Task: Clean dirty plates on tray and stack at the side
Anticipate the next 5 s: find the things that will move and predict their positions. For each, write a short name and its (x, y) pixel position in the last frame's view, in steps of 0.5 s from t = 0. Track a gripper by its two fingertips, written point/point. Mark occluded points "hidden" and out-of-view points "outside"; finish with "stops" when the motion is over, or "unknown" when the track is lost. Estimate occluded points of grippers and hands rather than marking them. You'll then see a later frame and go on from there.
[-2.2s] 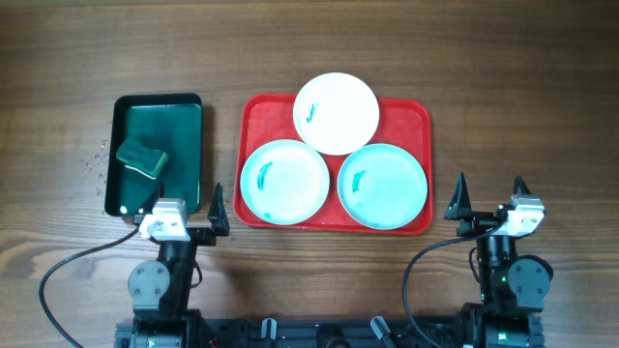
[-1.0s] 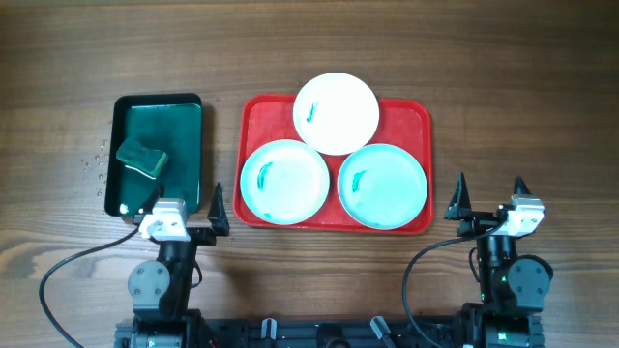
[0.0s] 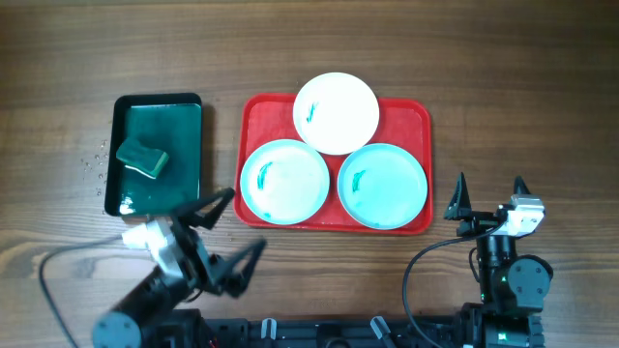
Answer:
green sponge: (142, 159) (143, 159) (143, 159) (144, 159) (144, 159) (146, 160) (149, 161) (152, 161) (155, 161) (157, 162) (161, 160)
robot's left gripper: (231, 190)/(262, 239) (177, 177)/(219, 155) (118, 169)/(147, 131) (151, 170)/(164, 150) (131, 170)/(154, 133) (140, 155)/(141, 154) (160, 164)/(161, 163) (169, 168)/(171, 166) (137, 168)/(156, 140) (150, 175)/(167, 147) (156, 175)/(176, 142)

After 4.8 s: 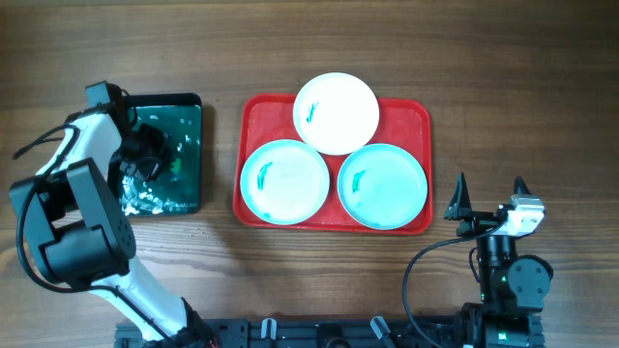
green sponge: (159, 162) (164, 160) (166, 162) (150, 135) (155, 153) (133, 109) (271, 173) (286, 175) stops
robot's left gripper: (173, 164)/(175, 161) (155, 170)/(163, 157) (168, 160)/(169, 159) (142, 126)/(142, 126) (132, 123)/(132, 123) (135, 112)/(135, 112) (299, 185)/(299, 185) (256, 161)/(298, 147) (219, 197)/(267, 182) (225, 205)/(272, 190) (226, 204)/(273, 189)
robot's right gripper: (462, 174)/(516, 178) (462, 174)/(516, 178) (462, 174)/(516, 178) (462, 174)/(516, 178) (462, 174)/(516, 178) (462, 174)/(516, 178) (462, 174)/(516, 178) (462, 174)/(516, 178) (462, 174)/(515, 178) (448, 191)/(449, 178) (368, 178)/(402, 173)

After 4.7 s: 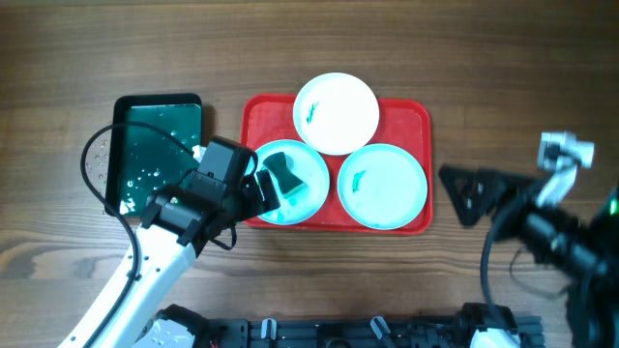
green sponge: (284, 174) (284, 174) (284, 174) (285, 174) (285, 174) (284, 173) (284, 174) (284, 173) (277, 170) (268, 169) (263, 176)
robot's left gripper: (226, 205)/(272, 190) (226, 204)/(273, 189) (226, 204)/(273, 189) (227, 201)/(274, 186) (277, 170)/(295, 161) (267, 170)/(283, 157) (275, 170)/(287, 158) (281, 174)/(282, 173) (286, 158)/(286, 158) (258, 174)/(258, 174) (276, 177)/(276, 177)
robot's right gripper: (441, 169)/(476, 172) (313, 169)/(338, 163) (319, 172)/(332, 169) (322, 175)/(329, 174) stops

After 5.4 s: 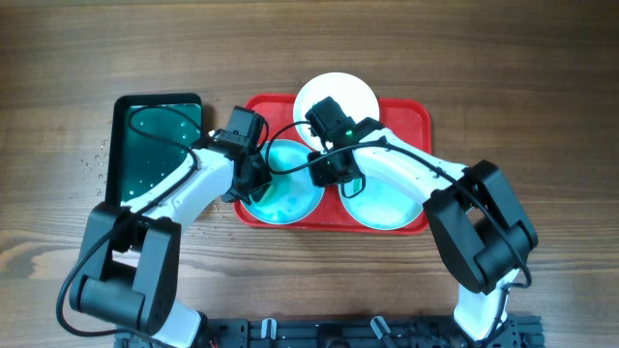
green sponge: (258, 186) (244, 172) (179, 181) (167, 183) (168, 183) (169, 184) (170, 184) (170, 184) (172, 183) (176, 179) (216, 173)
light blue plate: (280, 182) (280, 182) (285, 180) (289, 140) (306, 125) (327, 119) (388, 124) (449, 129) (486, 131) stops
white plate: (336, 113) (336, 113) (336, 113) (336, 113) (336, 113) (336, 113) (336, 113) (336, 113) (328, 118) (308, 129) (291, 160)
robot's left gripper: (251, 185)/(251, 185) (235, 163)/(235, 163) (154, 176)/(154, 176) (155, 177)/(155, 177) (155, 177)/(155, 177) (158, 177)/(158, 177) (158, 177)/(158, 177) (158, 178)/(158, 178) (158, 178)/(158, 178) (160, 176)/(160, 176) (210, 162)/(210, 162)
robot's right gripper: (322, 177)/(328, 176) (322, 177)/(328, 176) (321, 175)/(322, 175) (331, 133)/(331, 133) (302, 110)/(302, 110) (370, 105)/(370, 105) (525, 144)/(525, 144) (414, 103)/(440, 112) (374, 109)/(387, 111) (358, 121)/(358, 121) (325, 157)/(326, 157)

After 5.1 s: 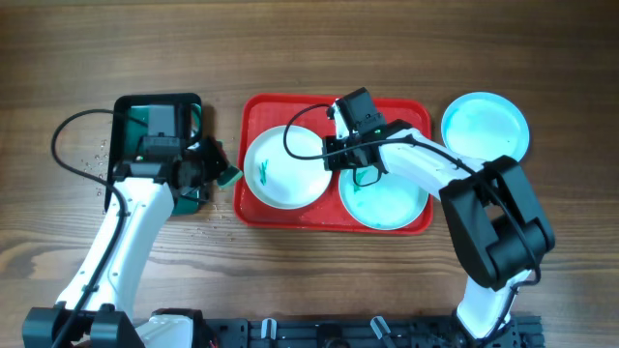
green sponge: (225, 172) (251, 173) (276, 183) (280, 182) (232, 185) (148, 190) (151, 191) (154, 192) stops
white plate: (287, 167) (292, 171) (289, 175) (290, 175) (288, 155) (283, 122) (297, 134) (408, 123) (485, 117) (484, 129) (484, 129)
robot's left gripper: (219, 162)/(220, 162) (257, 153)/(257, 153) (267, 175)/(267, 175) (276, 167)/(276, 167) (244, 175)/(244, 175) (133, 183)/(133, 183) (134, 185)/(134, 184) (138, 185)/(138, 185) stops
robot's right gripper: (329, 158)/(329, 158) (328, 162)/(328, 162) (329, 164)/(329, 164) (328, 164)/(329, 164) (328, 165)/(328, 165) (324, 99)/(324, 99) (321, 98)/(321, 98) (423, 111)/(423, 111) (528, 132)/(532, 136) (398, 177)/(435, 181) (413, 186)/(423, 187)

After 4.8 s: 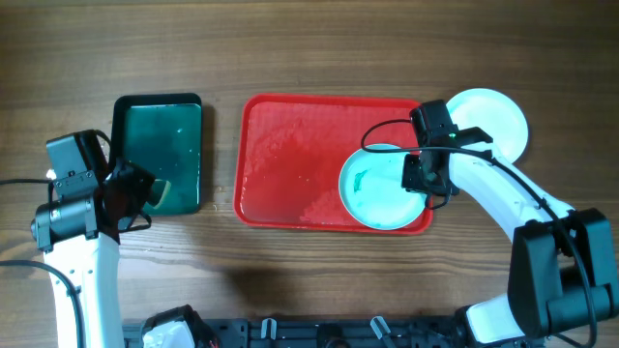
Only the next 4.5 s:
green sponge: (157, 192) (158, 192) (158, 192) (159, 192) (161, 188) (163, 181) (182, 169) (282, 176) (315, 179) (312, 165)
mint green plate: (382, 187) (383, 186) (385, 186) (386, 186) (380, 184) (367, 180) (335, 179) (314, 180) (318, 181) (317, 183)
robot's left gripper: (140, 185)/(140, 185) (142, 185)/(142, 185) (142, 185)/(142, 185) (144, 185)/(144, 185) (144, 184)/(144, 184) (144, 184)/(145, 184) (173, 167)/(173, 167) (288, 175)/(288, 175) (307, 175)/(307, 175) (302, 147)/(302, 147)
robot's right gripper: (416, 184)/(430, 186) (400, 185)/(408, 187) (423, 182)/(437, 184) (419, 171)/(432, 172) (422, 179)/(436, 180) (417, 189)/(428, 190) (380, 182)/(380, 182) (356, 183)/(356, 183) (361, 191)/(361, 191) (361, 190)/(362, 191)

